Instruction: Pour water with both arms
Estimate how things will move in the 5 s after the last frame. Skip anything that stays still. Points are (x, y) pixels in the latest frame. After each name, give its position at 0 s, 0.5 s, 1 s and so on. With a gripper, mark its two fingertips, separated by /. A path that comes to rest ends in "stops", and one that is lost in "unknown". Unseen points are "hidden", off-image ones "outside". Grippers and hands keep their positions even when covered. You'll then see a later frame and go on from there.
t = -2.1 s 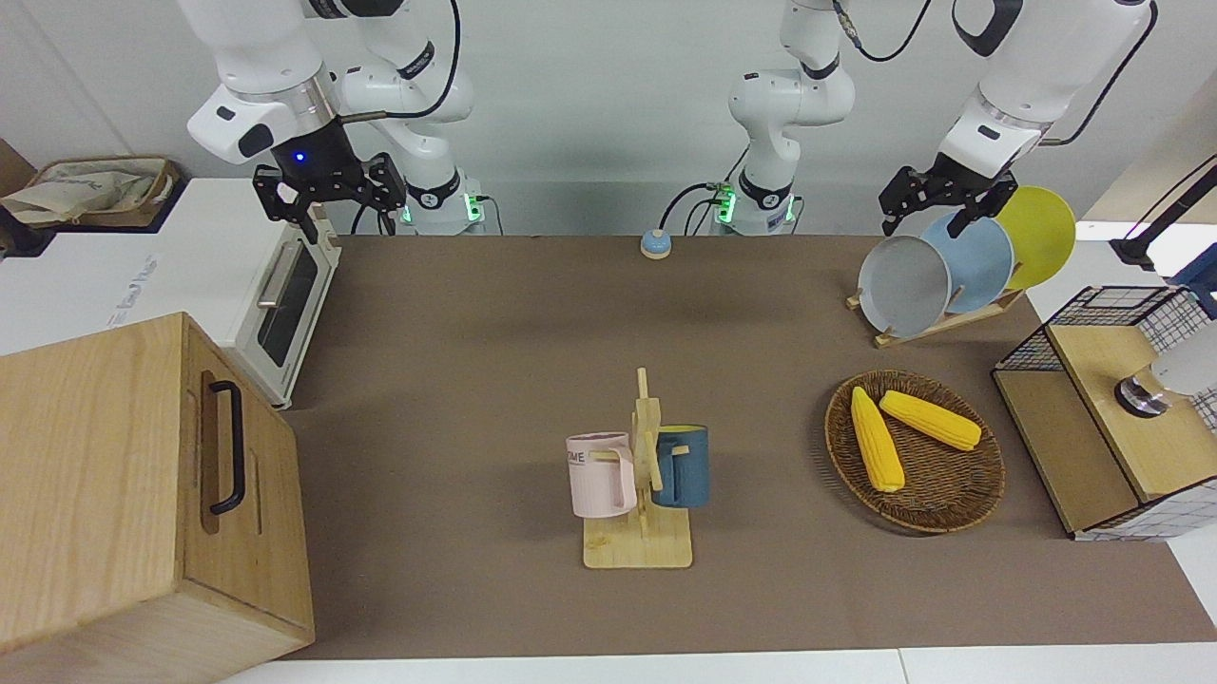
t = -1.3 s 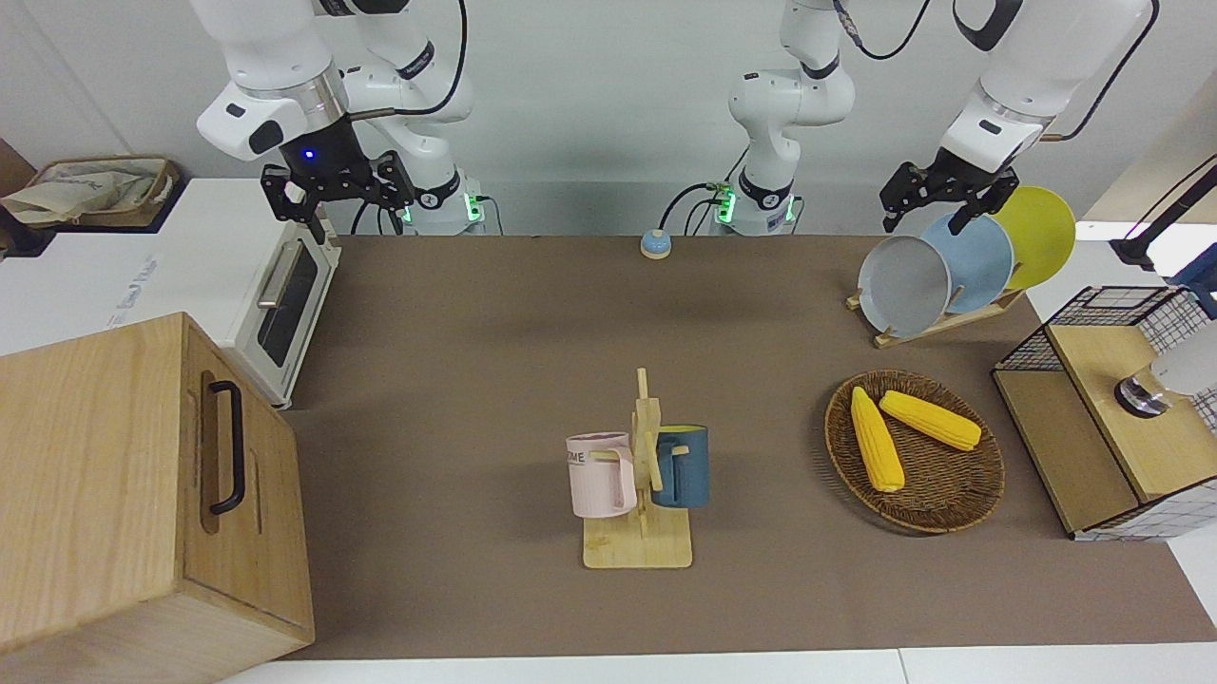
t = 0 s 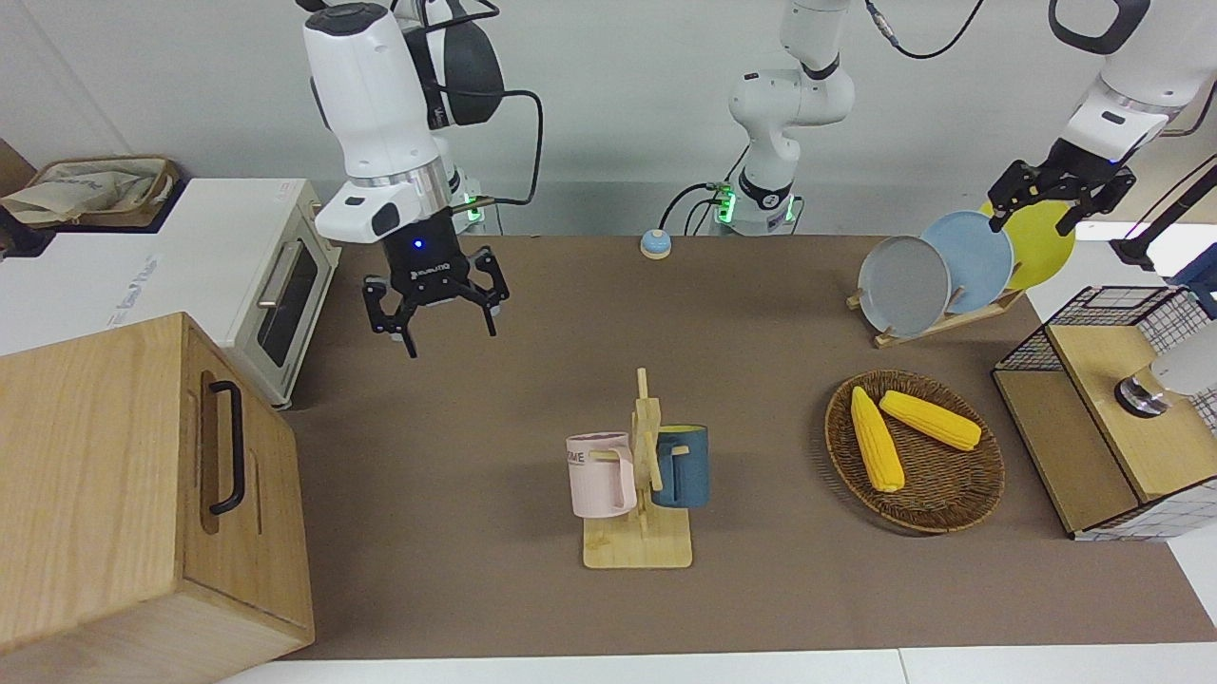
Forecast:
left gripper: (413, 357)/(494, 336) (463, 389)/(537, 365) (494, 412)/(565, 386) (521, 428)/(584, 402) (536, 439)/(593, 410) (548, 443)/(595, 419) (553, 454)/(590, 433) (557, 456)/(588, 436) stops
right gripper: (995, 230)/(1061, 234) (1044, 228)/(1115, 234) (1069, 230)/(1135, 239) (1115, 244)/(1180, 247) (1129, 272)/(1190, 277) (1140, 301)/(1202, 301) (1154, 338)/(1209, 319) (1150, 352)/(1206, 331) (1146, 367)/(1203, 343) stops

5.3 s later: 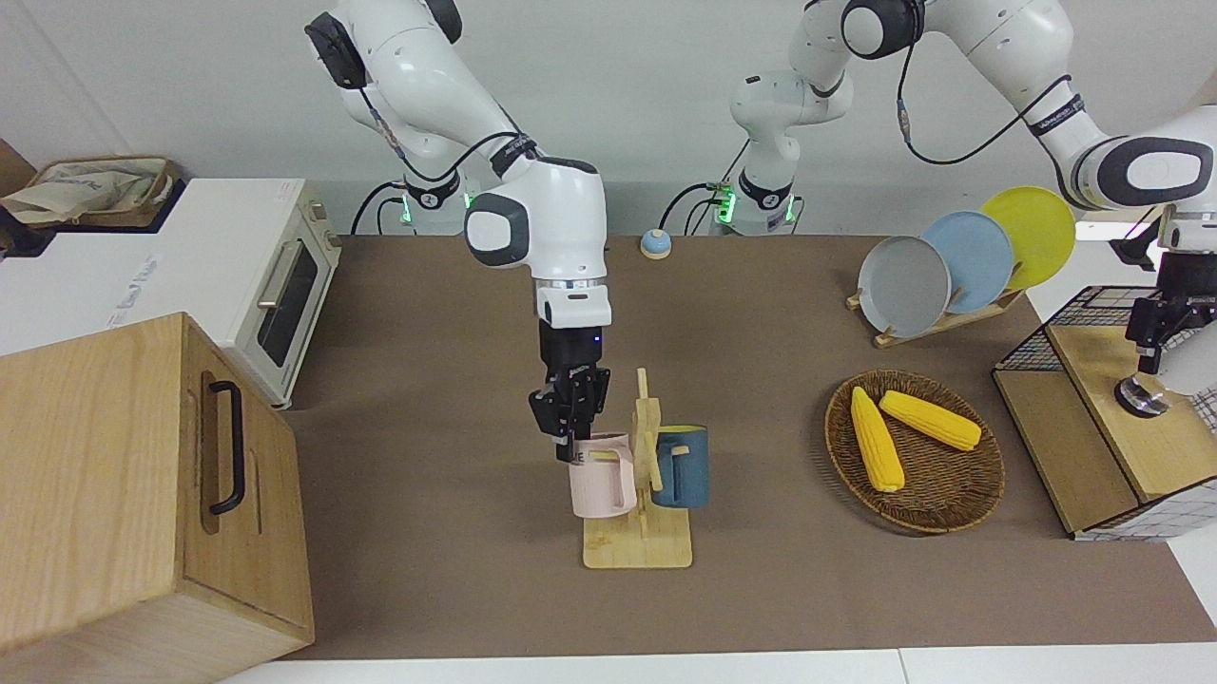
pink mug: (601, 475) (601, 475) (602, 471) (602, 471) (601, 471) (601, 471) (601, 471) (595, 472) (591, 473) (581, 470) (555, 464)
white bottle with silver end: (1183, 367) (1184, 367) (1185, 367) (1185, 367) (1185, 367) (1196, 366) (1202, 363) (1209, 357) (1213, 353) (1212, 343) (1211, 328)
left gripper: (565, 462)/(584, 443) (570, 466)/(581, 448) (572, 467)/(580, 450) (571, 469)/(579, 452) (571, 469)/(578, 452) (571, 469)/(578, 452) (571, 467)/(578, 450) (565, 470)/(572, 453) (561, 470)/(569, 453) (551, 466)/(559, 449) (524, 459)/(532, 442)
right gripper: (1147, 374)/(1198, 350) (1154, 377)/(1192, 352) (1156, 378)/(1190, 353) (1156, 378)/(1190, 353) (1156, 378)/(1190, 353) (1166, 378)/(1200, 353) (1173, 374)/(1208, 350) (1180, 370)/(1213, 345) (1185, 366)/(1215, 341) (1185, 356)/(1215, 332) (1187, 343)/(1215, 319)

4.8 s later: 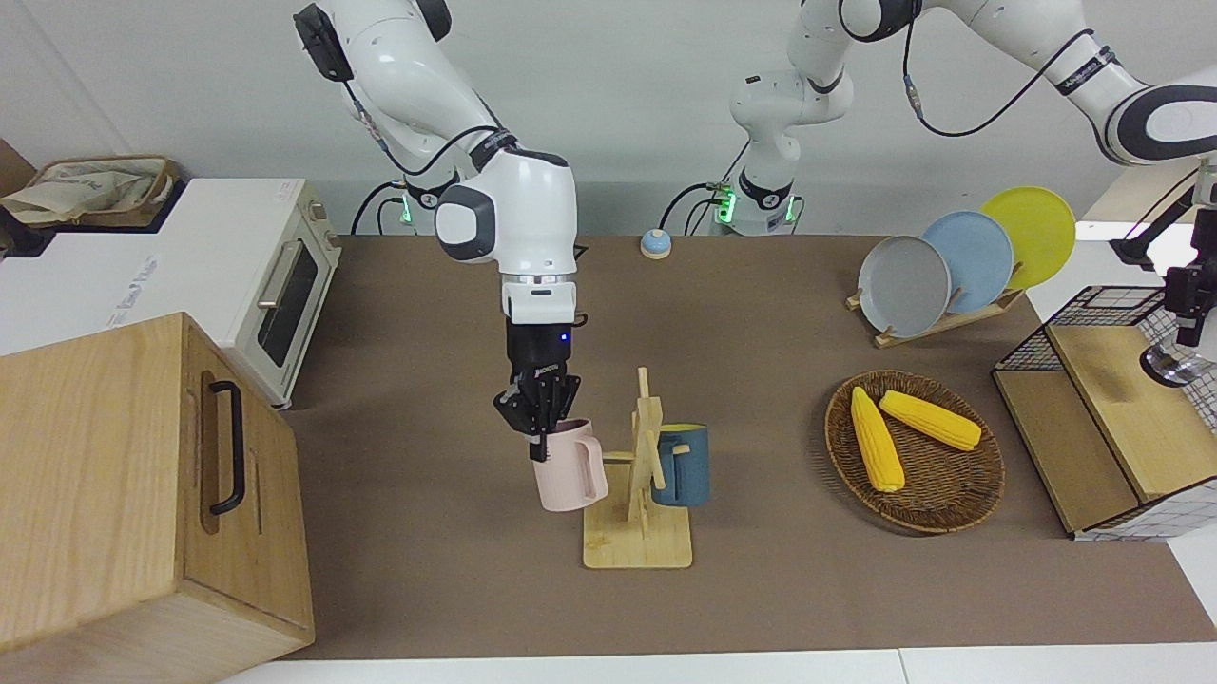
pink mug: (569, 466) (532, 461) (474, 442) (496, 385) (537, 348) (599, 319) (657, 294) (675, 302) (716, 330) (747, 352) (759, 355)
white bottle with silver end: (1211, 331) (1211, 323) (1212, 300) (1202, 275) (1170, 254) (1111, 237) (1028, 245) (992, 244) (957, 242) (929, 245) (917, 247)
left gripper: (538, 462)/(546, 445) (501, 455)/(509, 438) (442, 435)/(451, 421) (463, 383)/(473, 370) (502, 344)/(514, 331) (564, 313)/(576, 302) (623, 288)/(634, 277) (642, 297)/(654, 287) (686, 322)/(698, 313) (721, 345)/(735, 336) (734, 347)/(747, 339)
right gripper: (1187, 346)/(1215, 321) (1189, 337)/(1215, 314) (1192, 314)/(1215, 293) (1181, 290)/(1212, 269) (1141, 266)/(1181, 247) (1065, 254)/(1119, 237) (986, 260)/(1037, 241) (954, 259)/(1003, 240) (920, 257)/(969, 240) (894, 260)/(944, 243) (882, 262)/(932, 245)

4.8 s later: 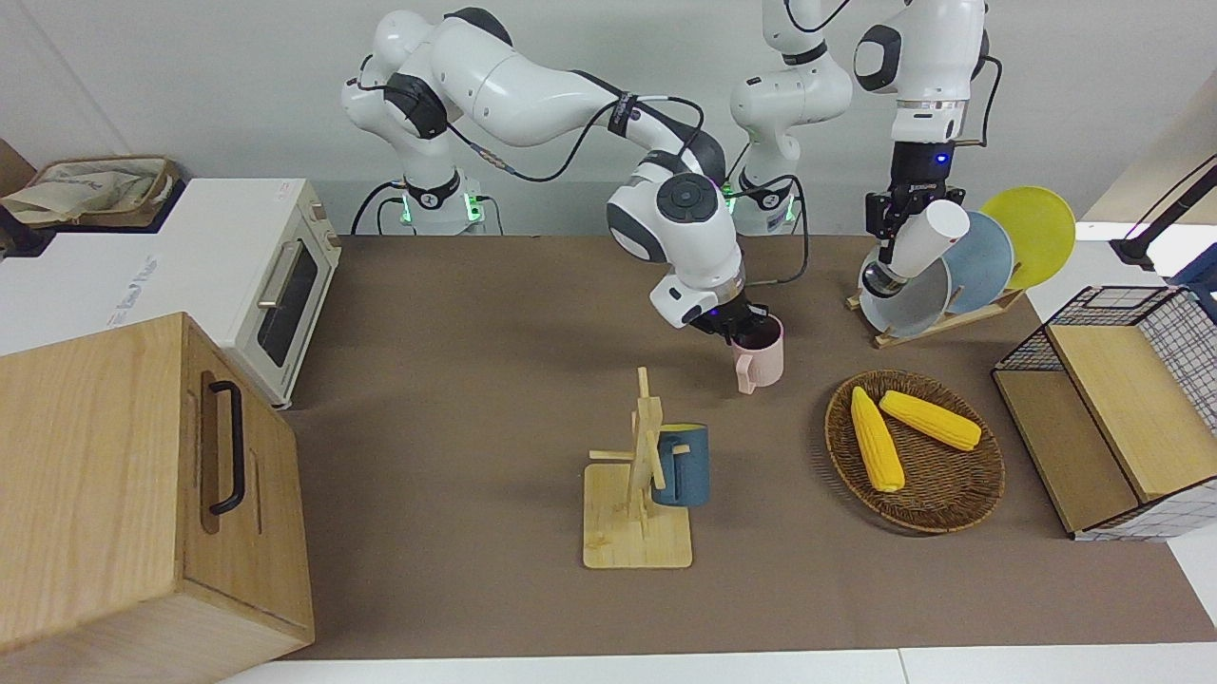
white bottle with silver end: (917, 247) (917, 247) (917, 247) (915, 249) (903, 251) (893, 254) (874, 255) (835, 259) (811, 266) (799, 273) (790, 283)
left gripper: (732, 346)/(745, 338) (737, 349)/(750, 341) (736, 350)/(753, 342) (724, 355)/(762, 351) (707, 352)/(770, 355) (707, 352)/(770, 355) (640, 343)/(703, 336) (499, 352)/(568, 335) (399, 330)/(474, 316) (349, 265)/(427, 256) (342, 215)/(419, 207)
right gripper: (882, 262)/(932, 245) (882, 262)/(932, 245) (882, 262)/(932, 245) (881, 264)/(930, 247) (869, 266)/(918, 251) (860, 268)/(910, 254) (843, 269)/(892, 257) (807, 267)/(854, 261) (784, 271)/(832, 268) (772, 276)/(820, 274) (765, 284)/(811, 283)

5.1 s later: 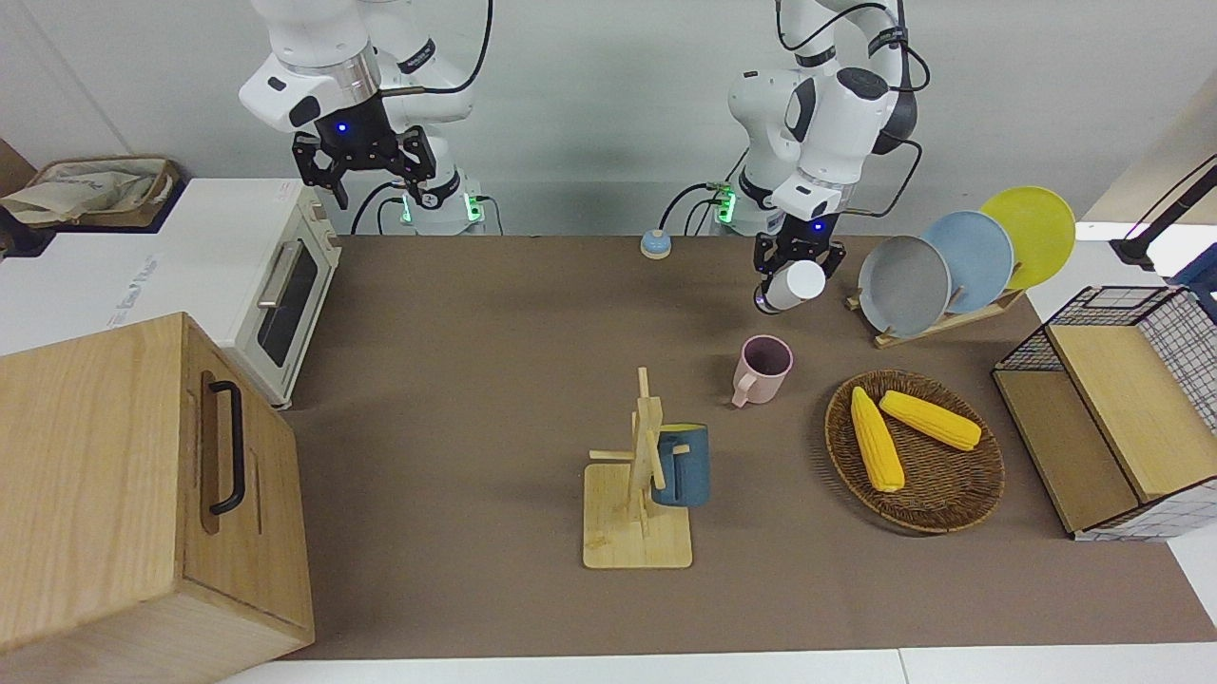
left gripper: (344, 209)/(420, 201) (321, 209)/(397, 205) stops

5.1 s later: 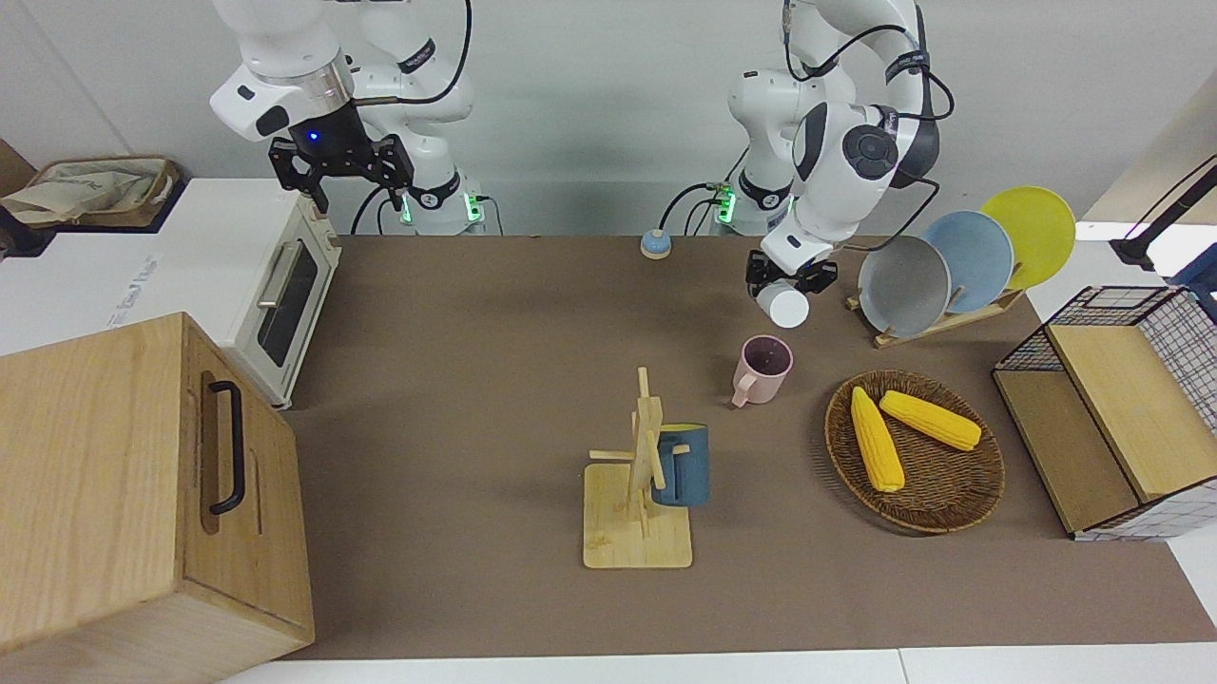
white bottle with silver end: (782, 302) (783, 301) (787, 299) (789, 293) (797, 286) (837, 284) (909, 279) (983, 276) (1066, 291) (1166, 311) (1202, 329)
right gripper: (757, 300)/(802, 296) (757, 300)/(804, 296) (759, 297)/(808, 293) (761, 292)/(810, 289) (770, 288)/(818, 285) (808, 291)/(857, 282) (876, 292)/(926, 275) (945, 294)/(998, 271) (1026, 311)/(1079, 285) (1128, 330)/(1178, 302) (1169, 342)/(1211, 315)

